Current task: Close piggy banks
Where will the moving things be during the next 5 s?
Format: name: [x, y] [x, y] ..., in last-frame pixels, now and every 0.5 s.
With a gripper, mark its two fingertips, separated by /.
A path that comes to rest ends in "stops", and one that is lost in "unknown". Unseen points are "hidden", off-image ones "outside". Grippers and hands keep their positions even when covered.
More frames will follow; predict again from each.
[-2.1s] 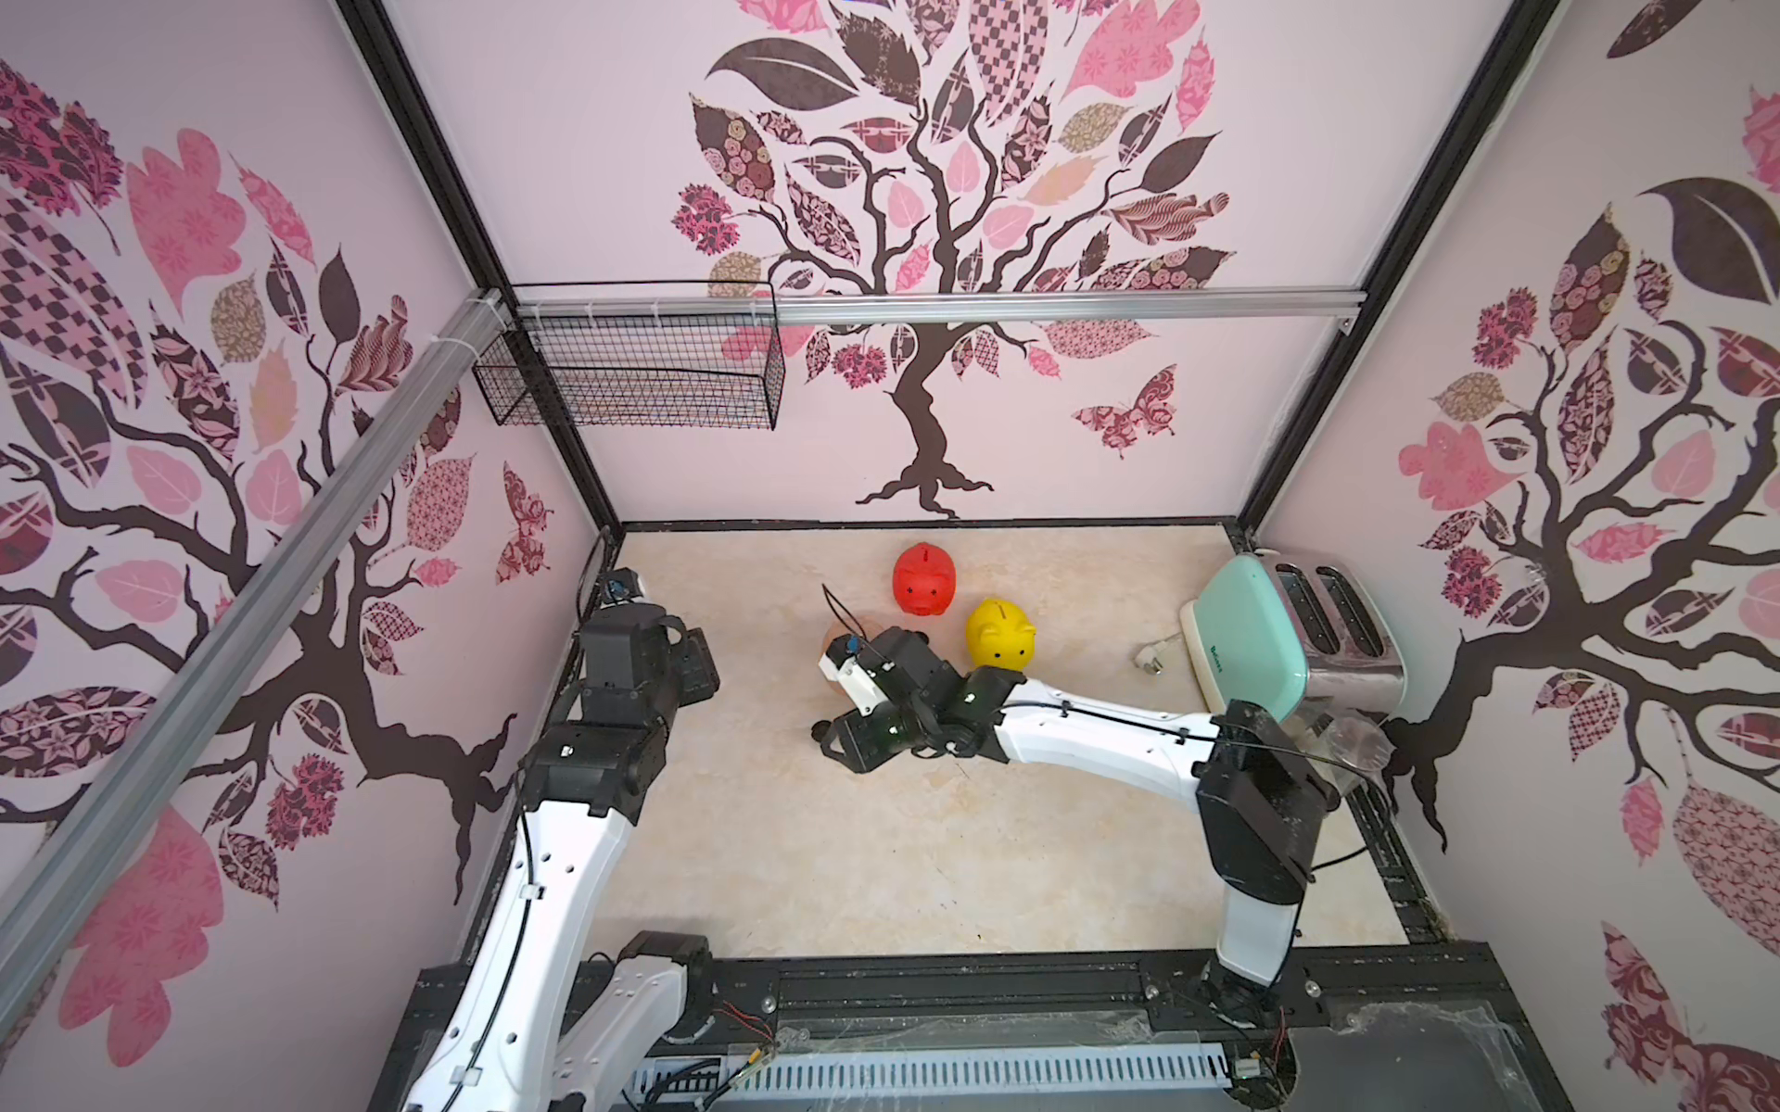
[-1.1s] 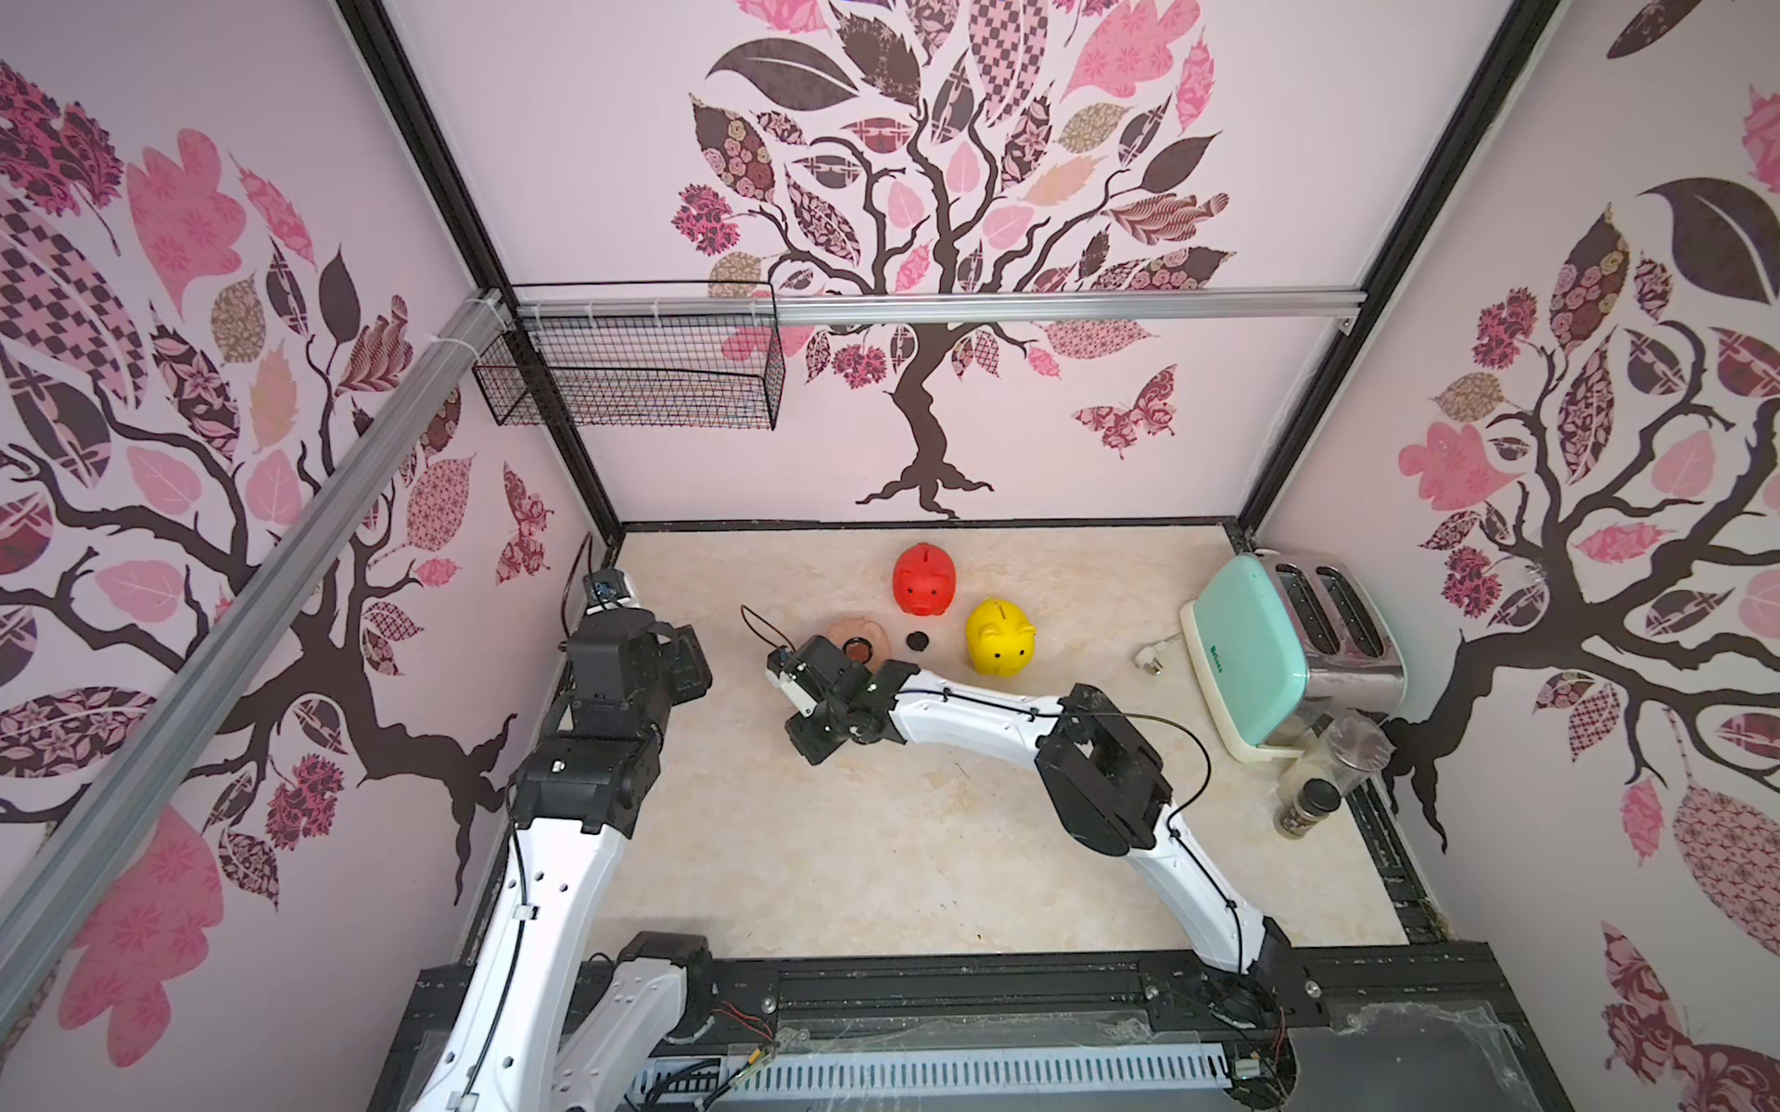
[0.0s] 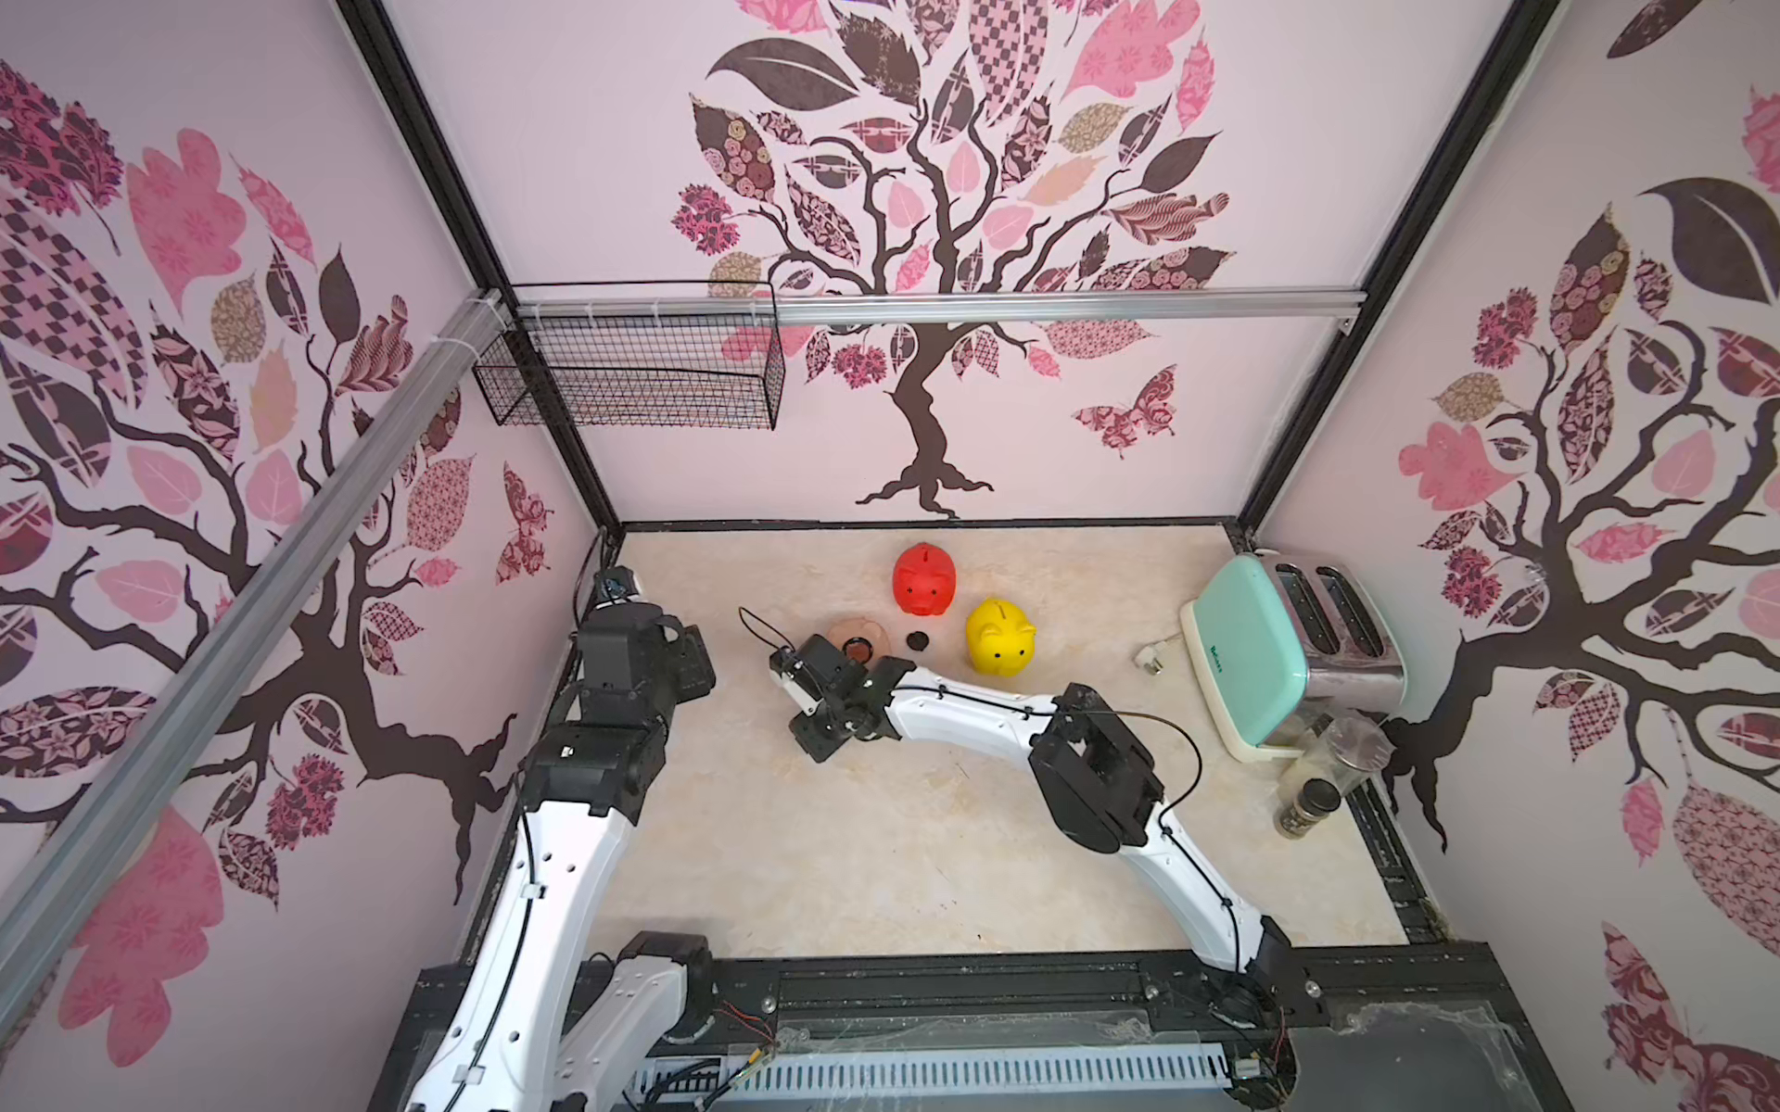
robot's right gripper: [800, 738]/[817, 723] [804, 749]/[821, 735] [833, 775]/[851, 761] [886, 798]/[905, 784] [933, 789]/[953, 779] [932, 776]/[950, 767] [944, 772]/[954, 767] stops

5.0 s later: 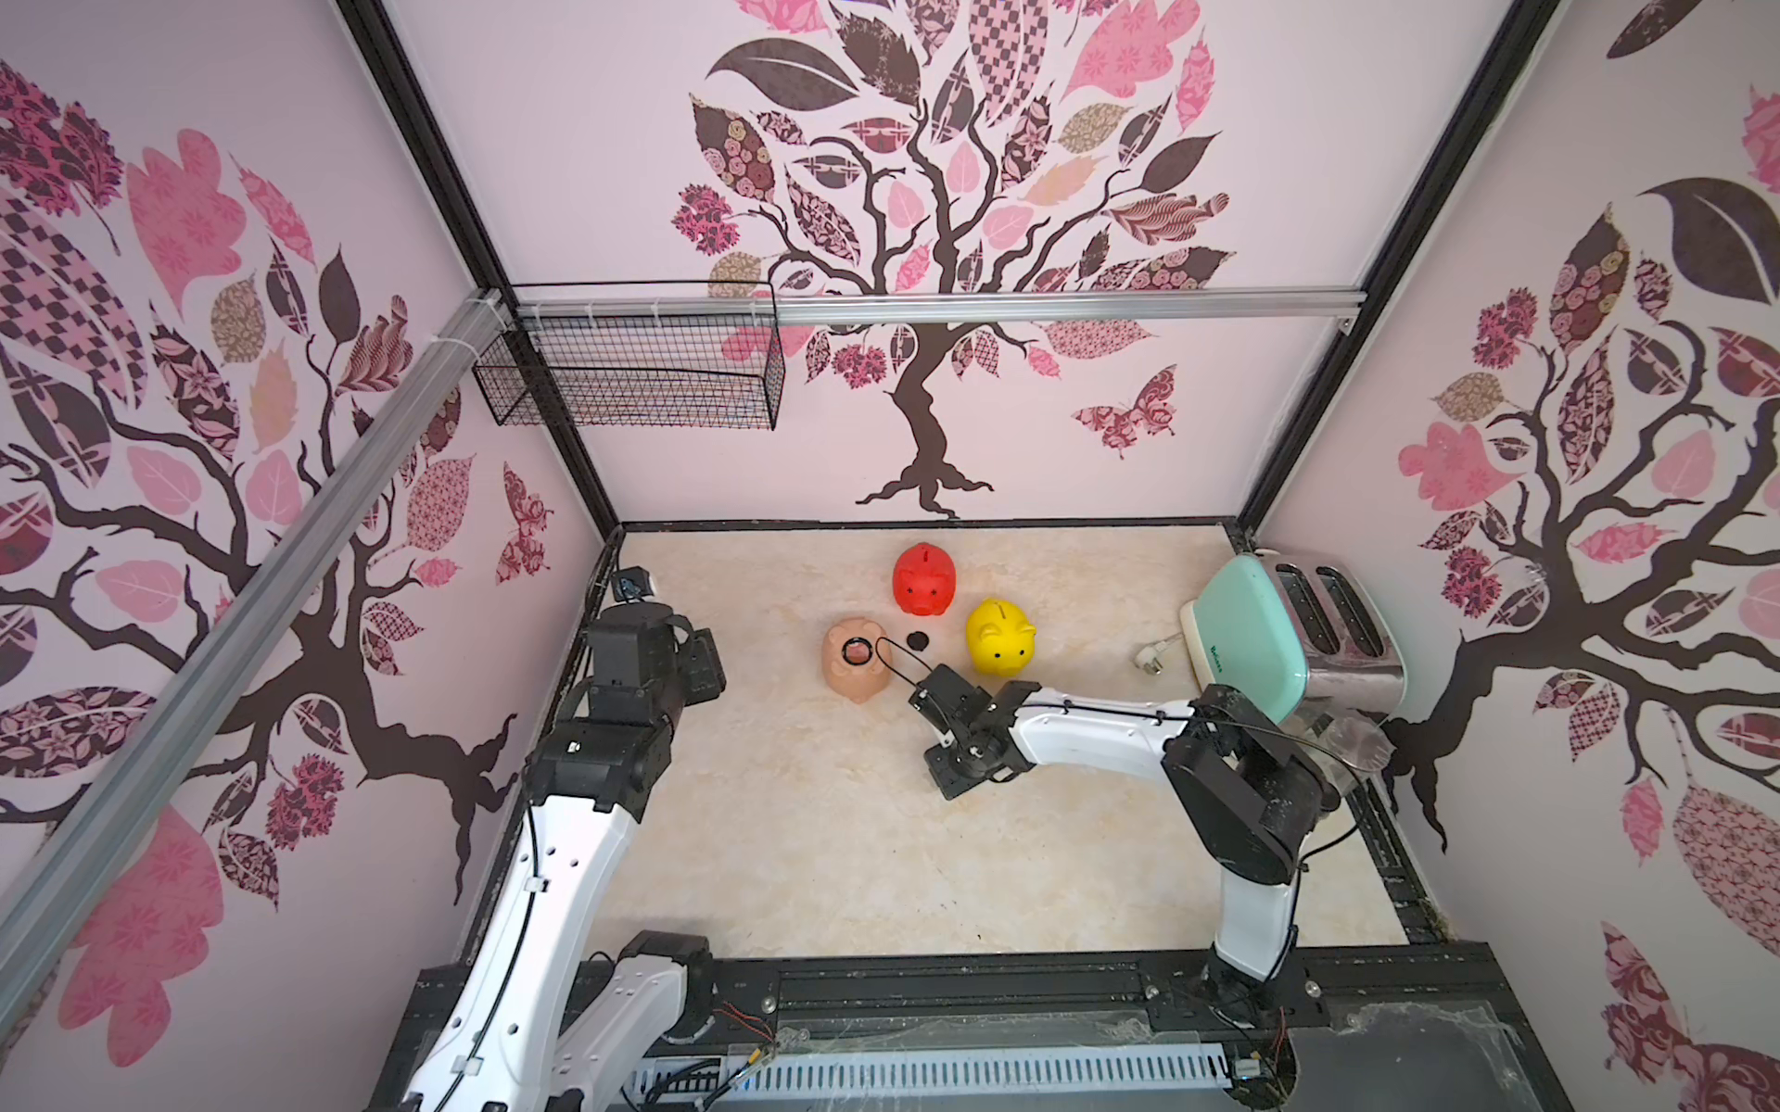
robot's left gripper: [649, 653]/[703, 640] [650, 653]/[704, 641] [650, 654]/[704, 641] [654, 654]/[707, 642] [677, 656]/[729, 646] [727, 638]/[768, 618] [768, 629]/[797, 606] [795, 625]/[820, 606] [810, 633]/[834, 615] stops
robot's right gripper: [955, 771]/[955, 771] [960, 773]/[961, 773] [962, 775]/[963, 774] [961, 766]/[962, 765] [945, 727]/[946, 727] [911, 669]/[912, 669] [881, 635]/[881, 635] [862, 636]/[863, 635] [862, 638]/[863, 637] [862, 647]/[863, 646] [860, 652]/[861, 652]

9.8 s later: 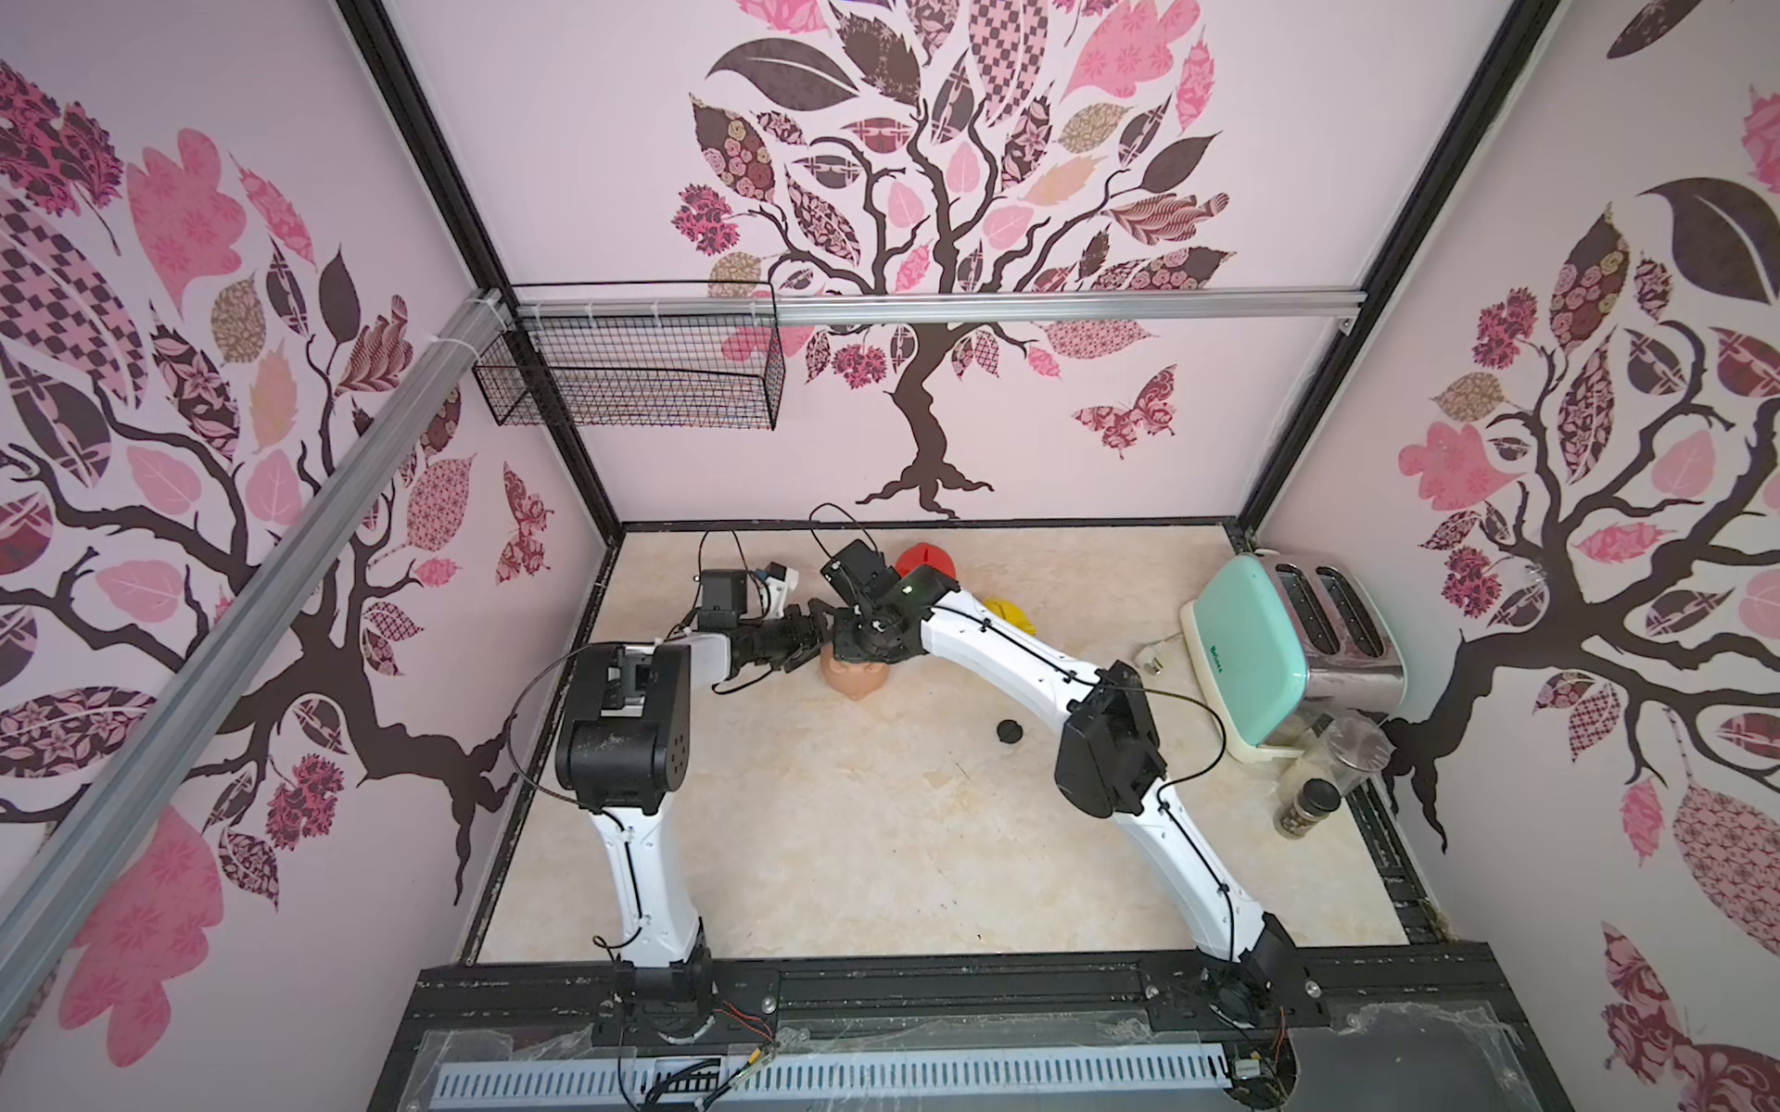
robot's right gripper: [858, 646]/[859, 646] [858, 646]/[859, 646] [858, 645]/[859, 645] [858, 646]/[859, 646] [853, 645]/[863, 646] [854, 644]/[874, 645] [863, 623]/[881, 624] [907, 628]/[925, 625] [965, 687]/[986, 678] [1002, 740]/[1021, 729] [999, 729]/[1018, 718]

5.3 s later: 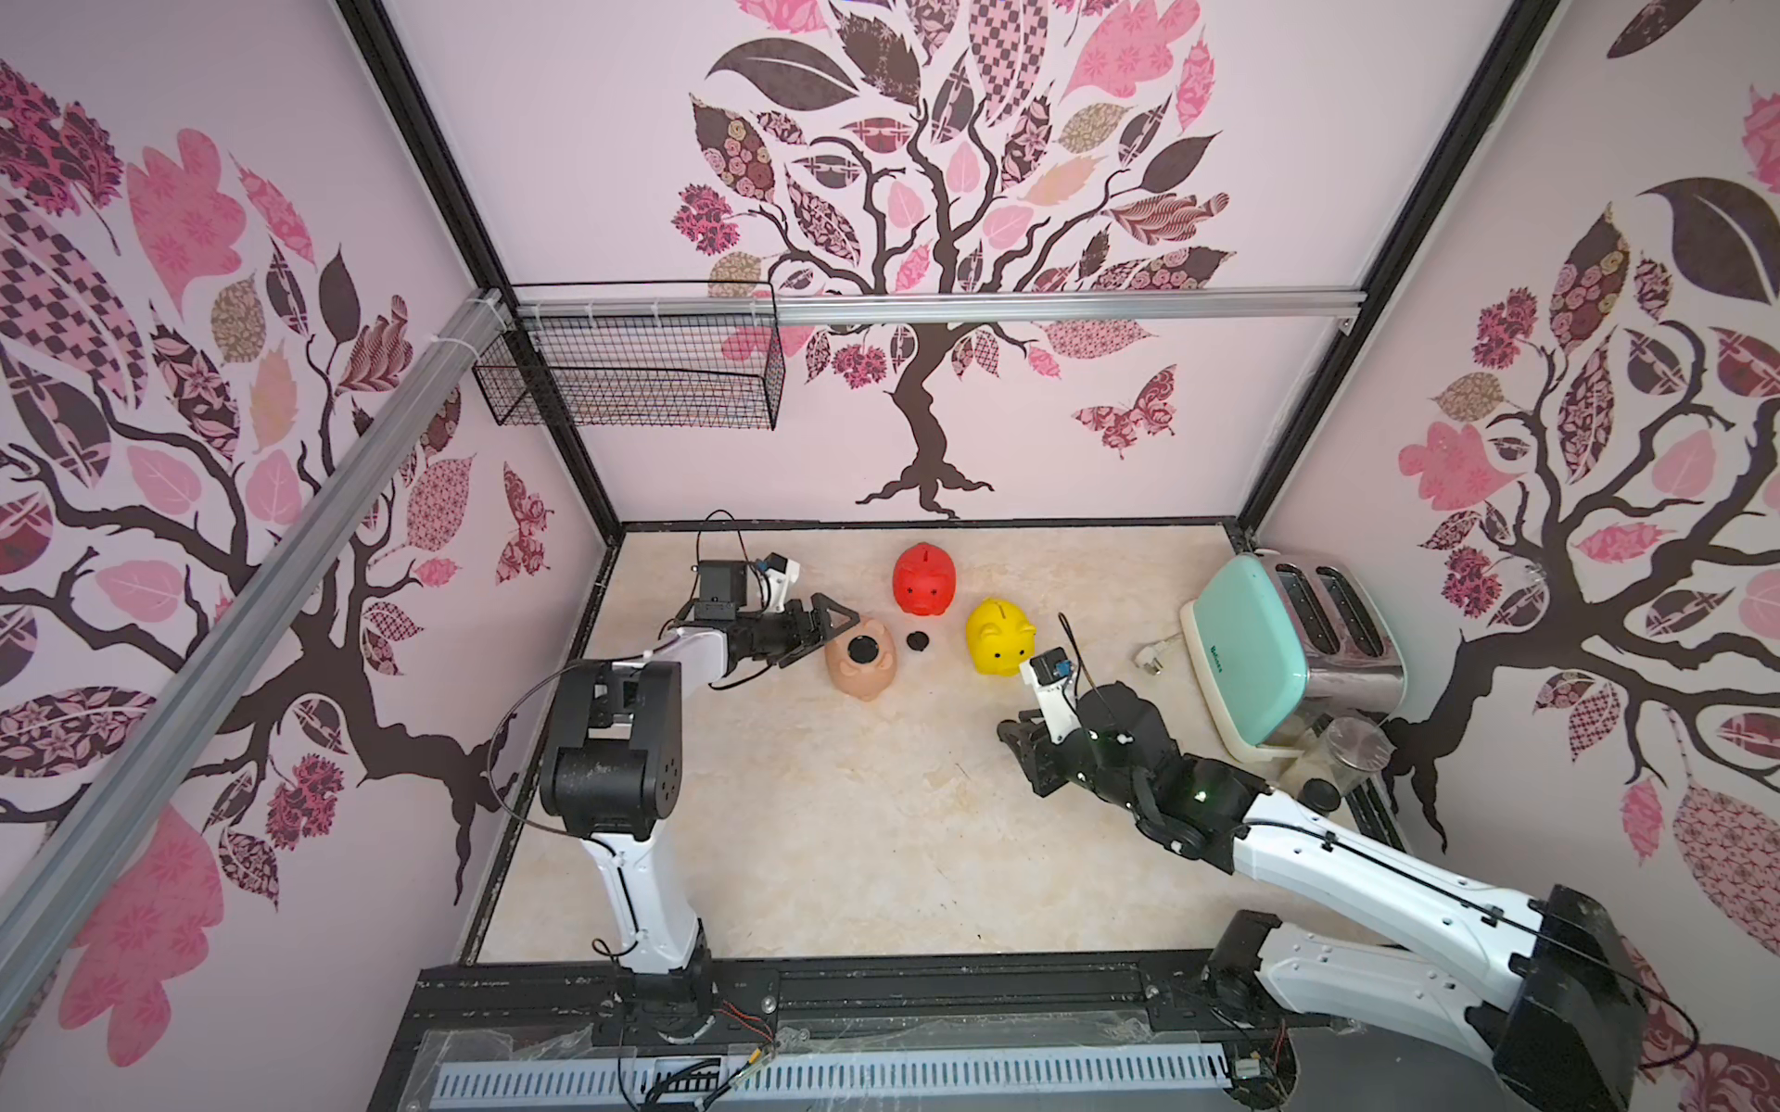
robot's left gripper: [824, 636]/[856, 615] [822, 617]/[865, 611] [784, 666]/[841, 658] [717, 734]/[782, 728] stops
robot's right gripper: [998, 729]/[1018, 718] [1000, 726]/[1021, 715] [1006, 724]/[1027, 712] [1007, 725]/[1030, 712] [997, 707]/[1027, 692] [956, 646]/[997, 634] [911, 559]/[959, 556] [897, 546]/[941, 548] [905, 545]/[949, 549] [899, 526]/[955, 533] [900, 542]/[954, 547]

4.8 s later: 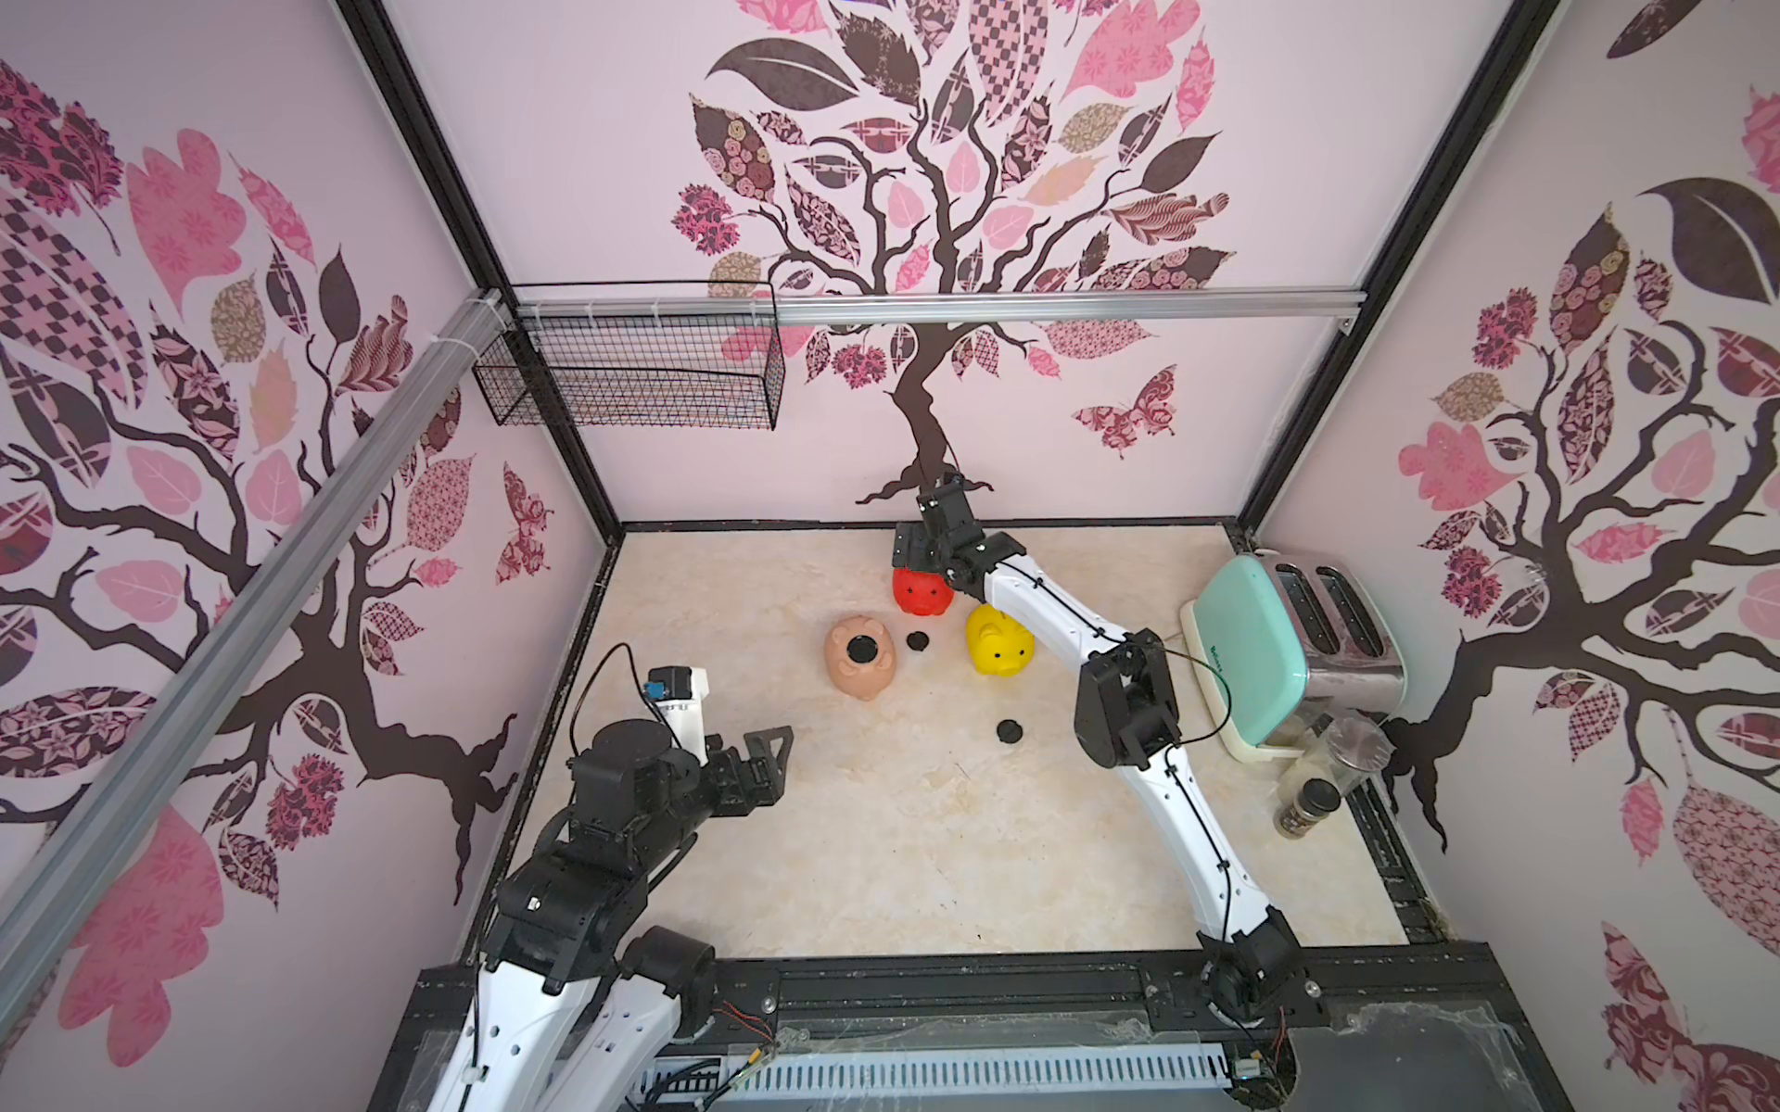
red piggy bank: [923, 578] [922, 582] [925, 595] [926, 618] [926, 633] [926, 636] [928, 645] [937, 673] [948, 713] [955, 749] [951, 759]
black round plug: [918, 639] [918, 639] [918, 644] [921, 657] [927, 669] [930, 673] [933, 681] [942, 711] [954, 752] [960, 788] [957, 798]
robot's right gripper: [901, 539]/[956, 545] [898, 552]/[950, 557] [899, 565]/[952, 572] [894, 591]/[951, 598] [898, 594]/[956, 602] [894, 589]/[939, 594] [903, 607]/[950, 611] [906, 632]/[955, 637] [920, 671]/[972, 678] [927, 704]/[978, 716] [916, 708]/[966, 724]

